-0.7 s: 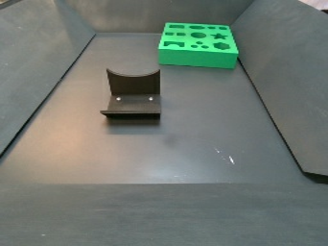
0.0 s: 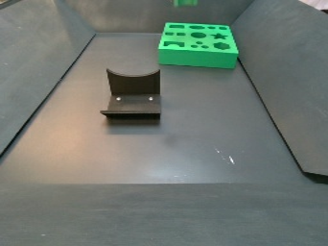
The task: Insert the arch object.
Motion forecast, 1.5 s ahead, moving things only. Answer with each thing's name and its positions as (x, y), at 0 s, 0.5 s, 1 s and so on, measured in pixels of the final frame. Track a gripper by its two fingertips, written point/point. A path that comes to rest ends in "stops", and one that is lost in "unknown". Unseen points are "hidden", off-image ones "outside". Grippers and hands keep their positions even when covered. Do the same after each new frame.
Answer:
green arch peg: (186, 0) (178, 9) (176, 22) (173, 36)
robot gripper: outside (166, 7)/(191, 5) (163, 20)/(187, 19) (161, 35)/(185, 35)

